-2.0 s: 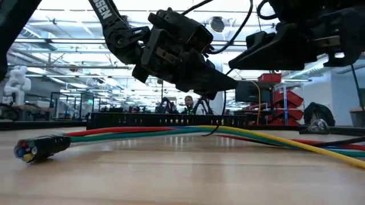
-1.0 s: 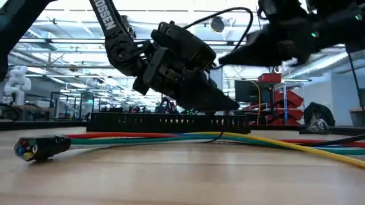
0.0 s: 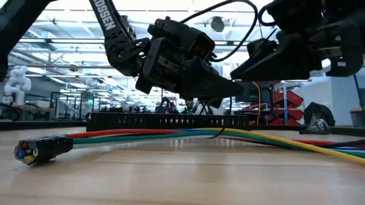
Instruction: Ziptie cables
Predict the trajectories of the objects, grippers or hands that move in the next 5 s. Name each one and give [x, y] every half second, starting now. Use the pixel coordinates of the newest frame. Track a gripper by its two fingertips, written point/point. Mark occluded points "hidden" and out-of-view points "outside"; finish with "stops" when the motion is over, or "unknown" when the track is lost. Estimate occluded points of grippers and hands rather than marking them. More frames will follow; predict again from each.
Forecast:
multicolored cable bundle: [193, 133] [193, 133] [191, 134] [190, 137] [190, 138] [190, 138] [204, 129] [216, 119] [218, 122] [229, 137] [232, 142]
black zip tie: [230, 95] [230, 95] [229, 96] [229, 99] [229, 100] [231, 101] [234, 89] [236, 80] [237, 79] [235, 89] [230, 91]
left gripper: [244, 89]/[241, 92] [244, 89]/[241, 92] [243, 94]/[238, 91] [238, 94]/[234, 86] [237, 97]/[233, 89] [236, 97]/[234, 92] [238, 92]/[236, 90] [241, 96]/[239, 94] [243, 115]/[240, 113] [237, 125]/[234, 121] [212, 105]/[208, 101]
right gripper: [232, 76]/[248, 46] [232, 69]/[245, 40] [232, 71]/[244, 43] [233, 79]/[244, 48] [234, 81]/[245, 49] [233, 81]/[244, 48] [233, 67]/[245, 43] [233, 60]/[231, 55] [235, 60]/[233, 55] [235, 65]/[232, 62] [237, 66]/[234, 54]

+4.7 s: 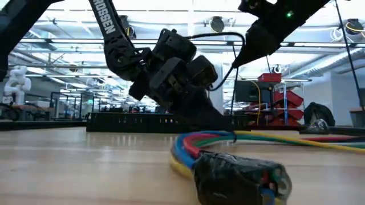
multicolored cable bundle: [234, 142] [231, 142] [229, 142] [226, 141] [213, 135] [199, 135] stops
black zip tie: [234, 92] [226, 90] [218, 88] [212, 95] [197, 99] stops
black zip tie: hidden hidden hidden hidden hidden hidden hidden hidden hidden [87, 65] [95, 70]
left gripper: [234, 129]/[231, 124] [198, 90]/[193, 86] [161, 51]/[155, 49] [74, 66]/[70, 63] [23, 74]/[18, 73] outside outside outside outside [121, 43]/[118, 46] [126, 47]/[122, 50]
right gripper: [235, 68]/[232, 64] [238, 65]/[235, 48] [242, 63]/[239, 31] [214, 122]/[203, 80] [163, 122]/[167, 118] [178, 72]/[175, 68] [194, 64]/[191, 60] [196, 67]/[192, 63] [188, 59]/[185, 54] [167, 34]/[166, 28] [155, 31]/[154, 25]

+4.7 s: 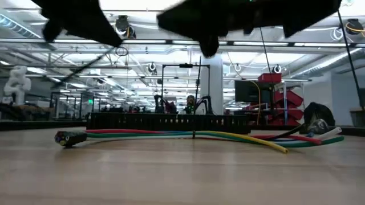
black zip tie: [87, 65] [99, 73] [112, 80] [124, 83] [134, 71] [145, 58] [136, 36] [125, 36] [156, 69] [168, 68] [176, 48]
left gripper: [121, 43]/[118, 46] [128, 49]/[125, 52] [135, 55]/[132, 58] [146, 56]/[142, 60] [169, 43]/[165, 47] [193, 29]/[188, 34] [200, 0]/[194, 5] [206, 5]/[201, 10] [203, 38]/[199, 43] [197, 40]/[194, 45] [194, 19]/[191, 25]
right gripper: [159, 24]/[158, 18] [153, 35]/[151, 29] [146, 46]/[145, 41] [146, 51]/[144, 47] [171, 30]/[168, 28] [196, 10]/[192, 9] [204, 0]/[200, 0] [210, 2]/[208, 0] [197, 21]/[194, 15] [213, 29]/[205, 21] [185, 45]/[182, 39]

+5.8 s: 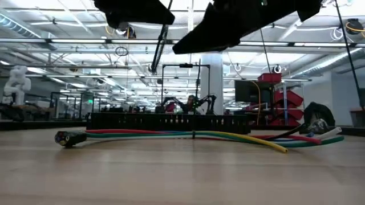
black zip tie: [162, 39] [159, 44] [157, 50] [156, 54] [153, 57] [145, 63] [137, 70] [133, 70] [131, 65] [120, 64] [94, 67]
left gripper: [175, 18]/[172, 23] [172, 20]/[169, 26] [170, 23]/[167, 29] [169, 25]/[166, 31] [161, 31]/[157, 38] [139, 46]/[135, 56] [118, 60]/[112, 73] [119, 63]/[114, 75] [136, 57]/[132, 65] [137, 55]/[134, 60] [114, 56]/[111, 61]
right gripper: [175, 53]/[173, 48] [170, 40]/[168, 34] [166, 27]/[164, 21] [162, 18]/[160, 12] [158, 20]/[157, 14] [155, 26]/[153, 21] [151, 33]/[150, 27] [148, 35]/[147, 29] [145, 34]/[144, 28] [140, 49]/[140, 44] [131, 89]/[134, 84]

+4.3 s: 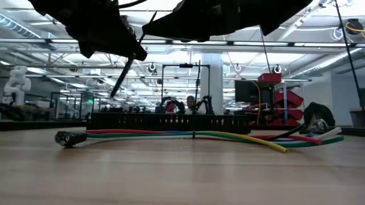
multicolored cable bundle: [199, 135] [199, 135] [199, 135] [202, 132] [209, 126] [212, 124] [209, 129] [206, 134] stops
black zip tie: [197, 98] [197, 98] [197, 99] [204, 98] [220, 96] [227, 97] [221, 100] [215, 104] stops
black zip tie: [130, 63] [105, 66] [79, 69] [70, 74] [86, 82] [97, 88] [102, 92] [106, 96] [108, 98] [108, 98] [106, 100]
left gripper: [147, 54]/[143, 60] [123, 56]/[120, 61] [100, 57]/[97, 62] [90, 62]/[87, 67] [98, 72]/[96, 76] [106, 79]/[104, 83] [113, 81]/[110, 85] [120, 83]/[117, 87] [123, 84]/[120, 88] [123, 85]/[120, 89] [121, 90]/[118, 94]
right gripper: [144, 33]/[142, 27] [134, 73]/[136, 68] [125, 114]/[130, 109] [123, 131]/[129, 126] [131, 113]/[136, 109] [134, 97]/[137, 93] [127, 83]/[127, 78] [120, 68]/[118, 64] [119, 64]/[116, 60] [121, 68]/[118, 64] [123, 70]/[120, 66]

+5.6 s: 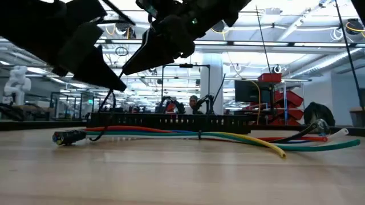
left gripper: [127, 87]/[123, 91] [128, 85]/[124, 89] [132, 80]/[128, 84] [119, 85]/[123, 83] [110, 96]/[118, 90] [105, 96]/[116, 93] [103, 81]/[115, 81] [105, 80]/[117, 81] [108, 83]/[117, 83] [110, 88]/[117, 86] [111, 91]/[117, 88]

